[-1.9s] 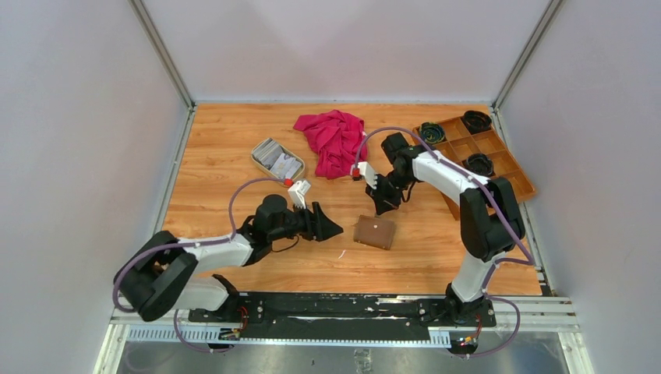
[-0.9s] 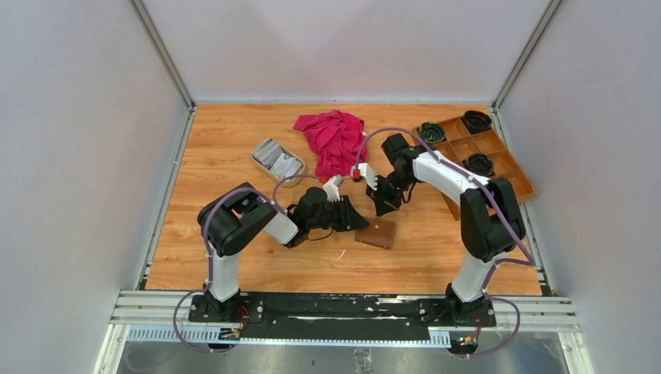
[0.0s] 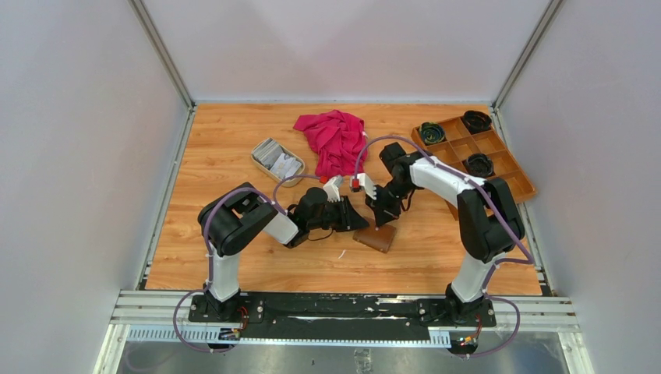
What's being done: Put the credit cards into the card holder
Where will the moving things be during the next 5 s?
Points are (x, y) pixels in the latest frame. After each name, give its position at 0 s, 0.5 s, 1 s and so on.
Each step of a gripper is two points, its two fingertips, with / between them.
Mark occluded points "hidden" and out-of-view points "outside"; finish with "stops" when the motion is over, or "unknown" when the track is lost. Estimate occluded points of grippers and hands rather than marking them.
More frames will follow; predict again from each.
robot's left gripper: (367, 224)/(369, 224) (367, 224)/(370, 224) (356, 233)/(365, 231) (357, 241)/(366, 236) (363, 237)/(369, 234) (364, 236)/(368, 233) (364, 236)/(368, 233) (361, 235)/(367, 232) (354, 236)/(362, 233) (361, 232)/(368, 230) (374, 230)/(381, 227)

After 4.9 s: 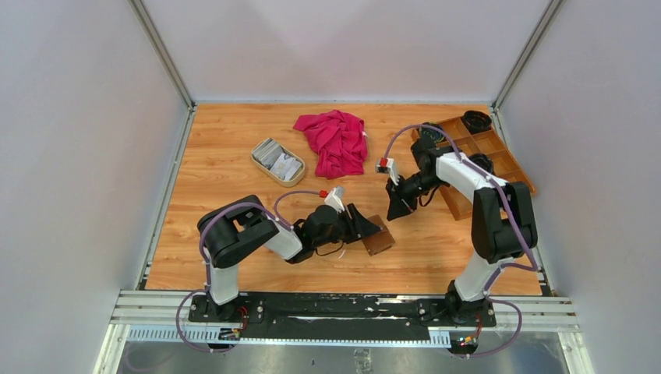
robot's left gripper: (373, 231)/(380, 228) (375, 231)/(380, 228) (376, 230)/(381, 228) (377, 229)/(379, 228) (378, 228)/(378, 228) (376, 229)/(376, 229) (375, 229)/(375, 229) (375, 229)/(375, 229) (375, 229)/(375, 229) (372, 229)/(374, 228) (356, 228)/(363, 225)
robot's right gripper: (388, 219)/(388, 218) (384, 226)/(385, 225) (382, 229)/(382, 228) (382, 231)/(382, 230) (381, 231)/(382, 230) (383, 232)/(383, 225) (381, 233)/(379, 226) (378, 232)/(377, 229) (378, 231)/(377, 231) (378, 232)/(376, 227) (381, 225)/(378, 213)

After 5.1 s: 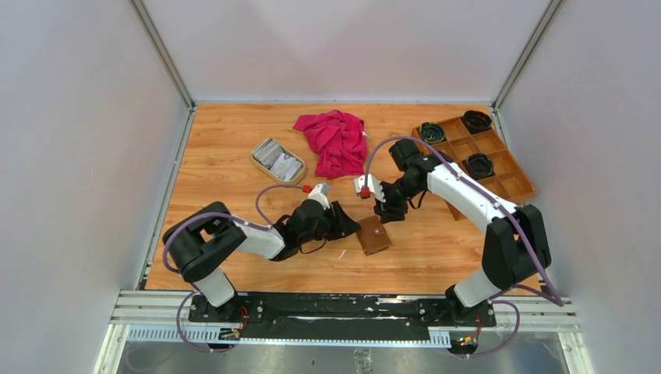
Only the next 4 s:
robot's left gripper: (352, 227)/(360, 225) (305, 190)/(329, 198) (275, 176)/(304, 187) (263, 183)/(293, 195) (260, 184)/(290, 195) (260, 185)/(290, 196) (255, 181)/(284, 187) stops
robot's right gripper: (381, 223)/(379, 210) (404, 200)/(409, 178) (420, 176)/(438, 154) (421, 171)/(442, 152) stops

